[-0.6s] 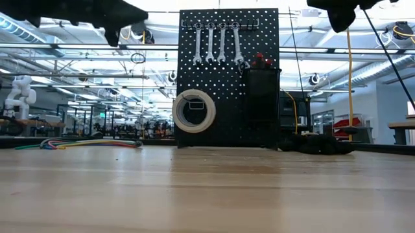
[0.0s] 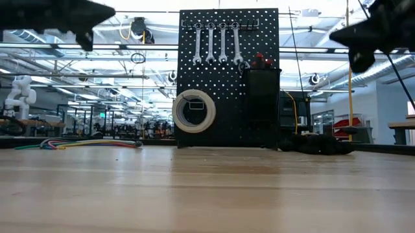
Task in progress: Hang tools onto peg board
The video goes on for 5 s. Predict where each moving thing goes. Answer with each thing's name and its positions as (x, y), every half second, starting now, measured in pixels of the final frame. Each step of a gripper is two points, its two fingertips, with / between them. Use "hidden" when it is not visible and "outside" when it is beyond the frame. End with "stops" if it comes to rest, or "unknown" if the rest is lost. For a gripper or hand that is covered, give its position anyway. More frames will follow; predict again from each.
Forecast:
robot's left gripper: (117, 12)/(117, 12) (116, 39)/(116, 39) (111, 53)/(111, 53) (114, 71)/(114, 71) stops
robot's right gripper: (329, 34)/(329, 34) (338, 48)/(338, 48) (336, 61)/(336, 61) stops

